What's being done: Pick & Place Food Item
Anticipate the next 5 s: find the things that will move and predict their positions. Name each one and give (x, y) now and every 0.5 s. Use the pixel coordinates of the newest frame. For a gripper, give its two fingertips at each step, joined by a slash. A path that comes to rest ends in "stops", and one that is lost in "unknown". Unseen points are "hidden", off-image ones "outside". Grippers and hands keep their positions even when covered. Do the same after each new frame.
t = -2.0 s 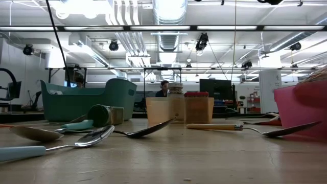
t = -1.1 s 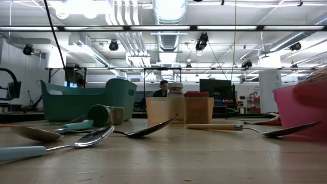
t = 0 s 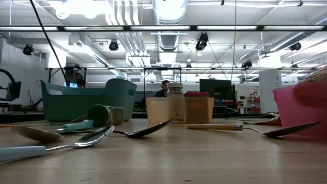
black-lidded spice jar: hidden (157, 1) (159, 0) (160, 0) hidden hidden hidden hidden hidden (152, 43) (159, 63)
robot's left gripper: outside outside outside outside outside outside outside outside (147, 2)/outside (148, 42)/(152, 39) (156, 60)/(161, 58)
robot's right gripper: outside outside outside outside outside outside outside outside outside outside/(222, 1) outside/(224, 5)

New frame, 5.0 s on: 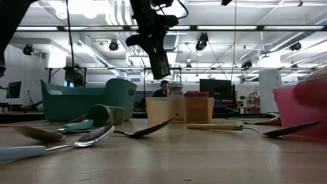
black-lidded spice jar: (159, 63) (161, 82) (157, 84) (157, 88) (158, 97) (157, 100) (156, 103) (155, 105) stops
robot's left gripper: (156, 60)/(161, 58) (157, 74)/(162, 72) (153, 77)/(158, 76) (153, 80)/(158, 79) (155, 89)/(161, 87) (153, 93)/(159, 91) (149, 100)/(155, 99) (146, 100)/(162, 97) (146, 94)/(158, 91) (118, 74)/(123, 72) (78, 75)/(79, 74)
robot's right gripper: outside/(224, 5) outside/(223, 6) outside outside outside outside outside outside outside outside outside

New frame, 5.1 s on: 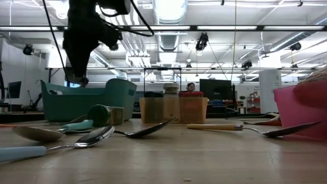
green herb jar with metal lid: (106, 116) (106, 116) (106, 116) (106, 116) (107, 116) (111, 116) (112, 116) (114, 116) stops
robot's left gripper: (79, 77)/(82, 76) (98, 88)/(108, 85) (93, 90)/(111, 86) (85, 113)/(107, 113) (90, 118)/(110, 117) (96, 117)/(104, 117) (91, 116)/(98, 116) (95, 100)/(96, 100) (103, 99)/(107, 99) (102, 109)/(122, 107) (101, 119)/(122, 118)

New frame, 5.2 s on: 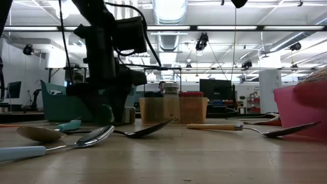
green herb jar with metal lid: (115, 116) (112, 107) (116, 83) (126, 46) (128, 26) (132, 8) (141, 0) (148, 0) (148, 0) hidden hidden
robot's left gripper: (101, 124)/(117, 123) (98, 124)/(107, 123) (99, 94)/(104, 89) (113, 62)/(116, 51) (118, 54)/(120, 41) (125, 22)/(124, 1) (139, 9)/outside (150, 5)/outside (150, 7)/outside (148, 3)/outside outside
robot's right gripper: outside outside outside outside outside/(176, 11) outside/(167, 9) outside/(162, 4) outside outside outside outside

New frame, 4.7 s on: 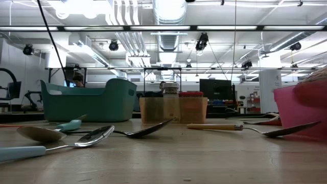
green herb jar with metal lid: hidden hidden hidden hidden hidden hidden hidden hidden hidden (160, 31) (156, 56)
robot's left gripper: outside outside outside outside outside outside outside outside outside (148, 29)/(154, 23) (149, 49)/(155, 46)
robot's right gripper: outside outside outside outside outside outside outside outside outside (221, 8)/(219, 27) (226, 30)/(224, 45)

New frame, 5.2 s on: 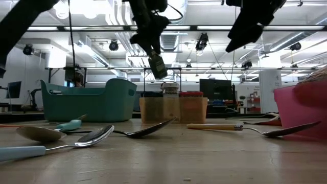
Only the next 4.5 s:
green herb jar with metal lid: (157, 65) (150, 86) (151, 89) (151, 92) (151, 94) (150, 95) (154, 99) (156, 102) stops
robot's left gripper: (152, 56)/(157, 54) (147, 74)/(150, 73) (148, 84)/(149, 83) (148, 85)/(149, 83) (152, 85)/(154, 83) (149, 86)/(150, 85) (151, 86)/(154, 85) (147, 83)/(150, 81) (129, 58)/(131, 53) (109, 53)/(99, 46)
robot's right gripper: (229, 38)/(227, 51) (230, 40)/(228, 53) (227, 36)/(223, 49) (227, 36)/(223, 49) (227, 37)/(223, 49) (227, 36)/(222, 49) (227, 36)/(222, 48) (227, 36)/(222, 48) (227, 36)/(223, 49) (237, 36)/(228, 51)

